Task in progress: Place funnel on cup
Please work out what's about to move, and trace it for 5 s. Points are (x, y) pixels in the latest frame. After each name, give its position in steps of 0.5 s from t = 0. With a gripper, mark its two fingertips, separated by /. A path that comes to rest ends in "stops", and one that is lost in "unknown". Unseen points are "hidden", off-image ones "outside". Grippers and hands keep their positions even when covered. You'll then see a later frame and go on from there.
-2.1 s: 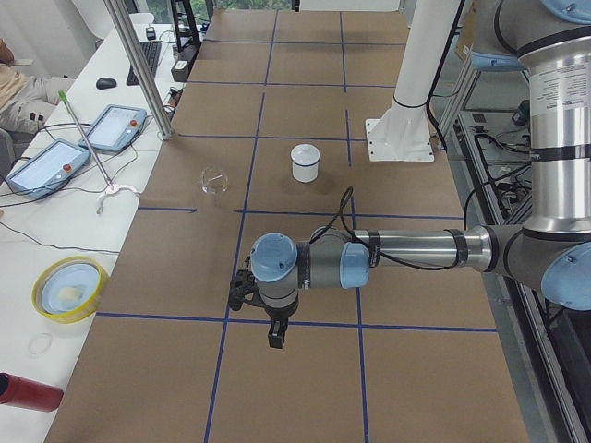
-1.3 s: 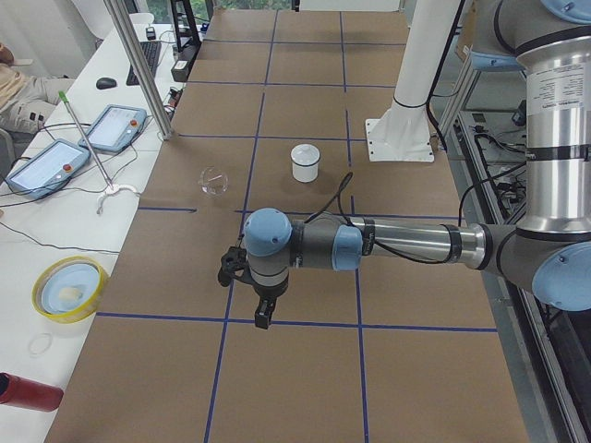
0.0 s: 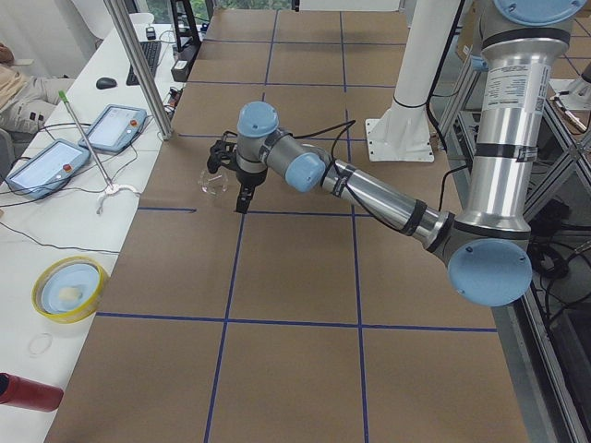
white round lid: hidden hidden (306, 153) (306, 153) (306, 152) (306, 151) (306, 157) (306, 178) (306, 200) stops
robot's left gripper: (243, 213)/(252, 188) (279, 167)/(277, 145) (301, 155)/(296, 137) (307, 157)/(302, 140) (307, 158)/(304, 146) (306, 152)/(304, 145) (304, 142)/(303, 136) (305, 169)/(306, 161) (305, 200)/(306, 193) stops

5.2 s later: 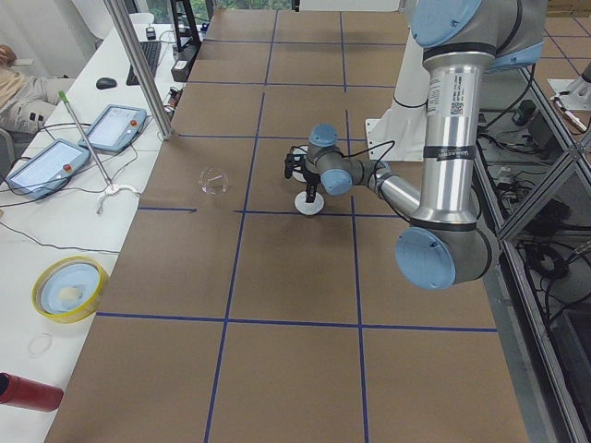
clear glass funnel: (213, 182) (213, 182) (213, 182) (213, 182) (213, 182) (213, 182) (213, 182) (214, 159) (220, 133) (250, 109) (271, 114)
robot's left gripper: (309, 201)/(310, 190) (291, 178)/(289, 156) (257, 162)/(246, 140) (231, 174)/(217, 155) (219, 182)/(206, 163) (207, 175)/(199, 165) (205, 176)/(200, 169) (202, 163)/(202, 162) (210, 117)/(209, 116) (239, 90)/(239, 89) (269, 101)/(268, 100)

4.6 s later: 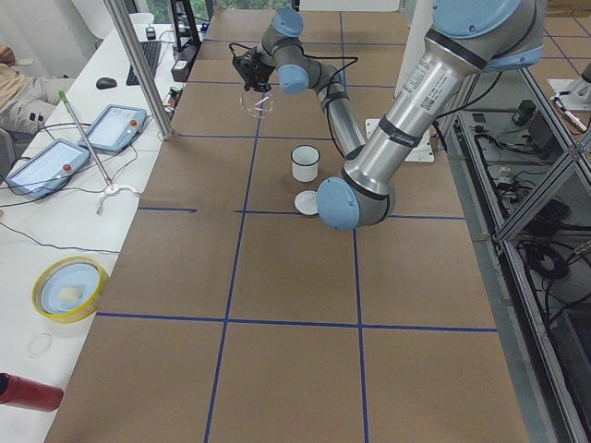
clear glass funnel: (257, 104) (275, 117) (292, 130) (307, 141) (306, 146) (306, 151) stops
robot's left gripper: (246, 91)/(246, 90) (274, 104)/(273, 104) (290, 121)/(289, 120) (301, 137)/(301, 136) (302, 140)/(301, 140) (301, 146)/(301, 146) (303, 147)/(299, 141) (280, 153)/(279, 136) (244, 219)/(255, 197) (249, 309)/(263, 278) (272, 341)/(280, 307)

